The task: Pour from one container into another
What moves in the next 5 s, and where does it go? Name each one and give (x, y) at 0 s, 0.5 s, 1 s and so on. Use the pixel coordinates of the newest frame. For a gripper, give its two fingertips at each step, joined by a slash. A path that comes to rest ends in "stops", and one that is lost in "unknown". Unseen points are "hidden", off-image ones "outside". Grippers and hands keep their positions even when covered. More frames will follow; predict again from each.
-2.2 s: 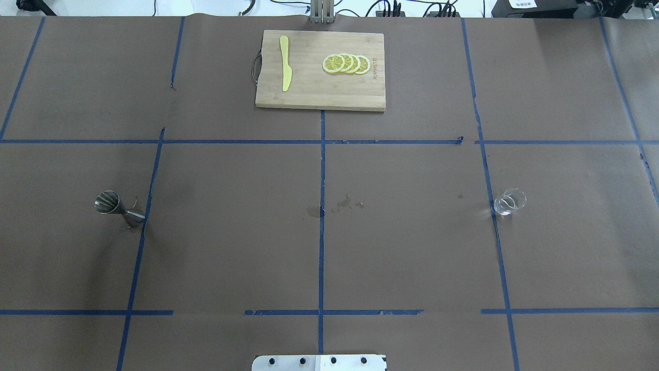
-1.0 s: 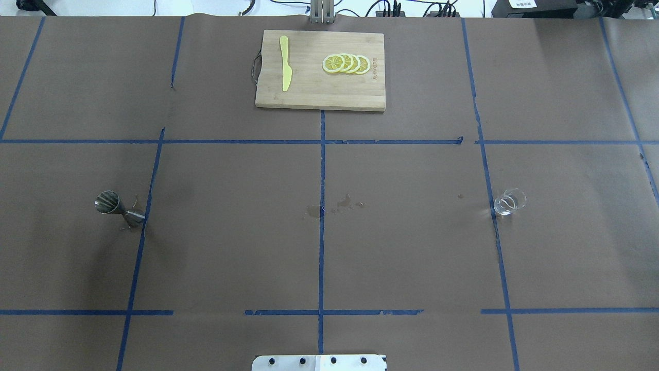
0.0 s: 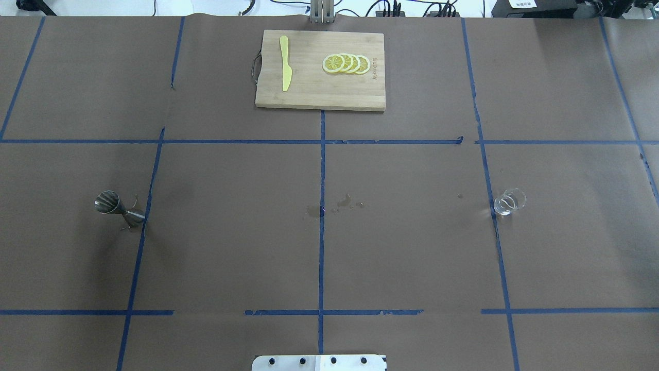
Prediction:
robot's left gripper: outside outside (19, 83)/(54, 95) (77, 129)/(116, 130) (59, 143)/(102, 141) (75, 161)/(117, 160) (90, 177)/(132, 178) (98, 184)/(139, 186) (106, 188)/(146, 190) (109, 194)/(147, 196) (113, 197)/(150, 199)

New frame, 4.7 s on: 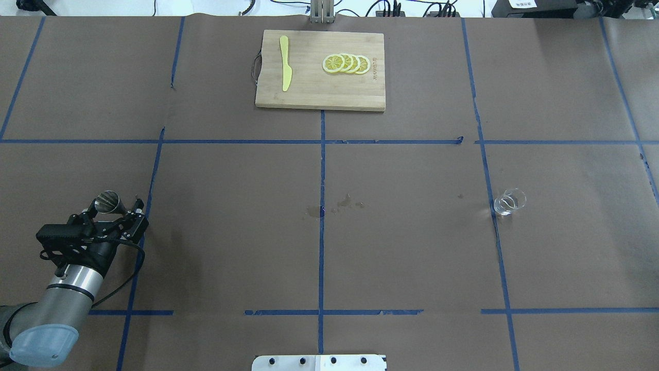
steel jigger: (118, 208) (118, 208) (117, 206) (118, 201) (139, 198) (192, 190) (256, 156) (293, 137) (316, 132) (335, 126) (329, 125)
robot's left gripper: (110, 195)/(148, 197) (116, 197)/(150, 199) (128, 195)/(141, 196) (128, 192)/(137, 192) (139, 187)/(148, 189) (201, 186)/(210, 190) (269, 153)/(277, 162) (332, 122)/(336, 133) (356, 133)/(359, 144) (348, 137)/(351, 147) (342, 135)/(345, 145)

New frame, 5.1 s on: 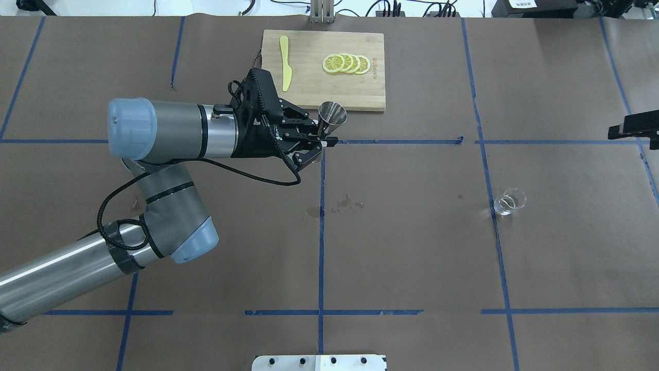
robot's right gripper: (646, 149)/outside (570, 187)/(615, 199) (529, 203)/(575, 211) (526, 213)/(569, 217) (515, 217)/(558, 220) (508, 219)/(550, 221) (505, 218)/(547, 220) (509, 214)/(551, 217) (511, 209)/(552, 213) (506, 207)/(546, 210) (513, 204)/(539, 206)

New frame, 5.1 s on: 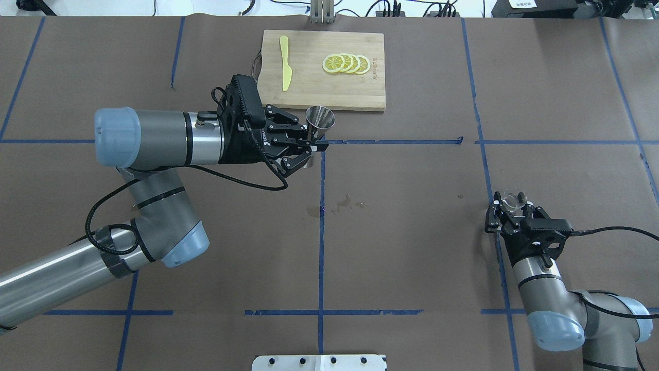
steel jigger: (317, 131) (317, 131) (317, 131) (316, 132) (314, 132) (311, 134) (304, 137) (304, 138) (308, 138) stops
small clear glass cup: (510, 202) (511, 198) (512, 187) (497, 178) (482, 170) (464, 155) (444, 129) (433, 124) (413, 121) (387, 114) (374, 110)
robot's left gripper: (332, 139)/(335, 149) (332, 139)/(335, 149) (332, 139)/(335, 149) (329, 140)/(332, 150) (329, 140)/(332, 150) (327, 141)/(330, 151) (318, 144)/(321, 153) (319, 143)/(322, 154) stops
robot's right gripper: (515, 203)/(537, 205) (516, 200)/(538, 202) (518, 187)/(540, 190) (519, 177)/(542, 178) (509, 176)/(533, 173) (463, 156)/(488, 152) (443, 129)/(469, 121) (439, 131)/(466, 120) (410, 125)/(437, 113) (389, 119)/(416, 106) (374, 117)/(400, 103)

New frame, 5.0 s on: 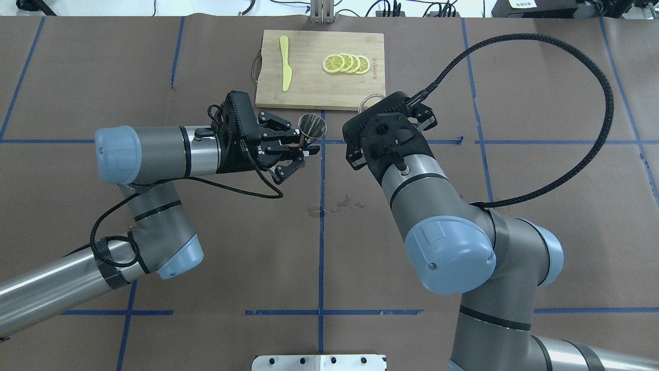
small clear glass cup: (374, 110) (368, 109) (363, 108) (357, 107) (354, 104) (352, 103) (351, 104) (350, 105) (348, 107) (345, 108) (341, 107)
robot's left gripper: (323, 142)/(326, 152) (324, 143)/(327, 153) (330, 146)/(333, 156) (331, 149)/(335, 159) stops
robot's right gripper: (375, 117)/(401, 103) (368, 119)/(394, 103) (359, 115)/(384, 99) (358, 110)/(382, 93) (358, 106)/(381, 88) (356, 105)/(379, 86) (355, 107)/(377, 88) (357, 107)/(377, 86) (355, 109)/(375, 88) (353, 109)/(372, 88) (352, 107)/(368, 84)

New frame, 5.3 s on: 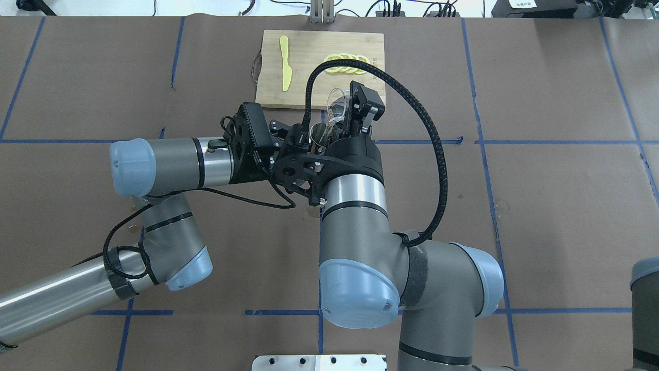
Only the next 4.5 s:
small clear glass cup: (340, 107) (340, 107) (341, 107) (340, 107) (339, 107) (338, 107) (334, 107) (331, 105) (337, 101) (360, 101)
robot's right gripper: (353, 107)/(367, 84) (353, 109)/(367, 86) (354, 109)/(368, 86) (355, 108)/(368, 85) (354, 107)/(367, 84) (354, 108)/(366, 84) (345, 106)/(362, 83) (334, 109)/(358, 89) (333, 105)/(362, 87) (361, 104)/(393, 92)

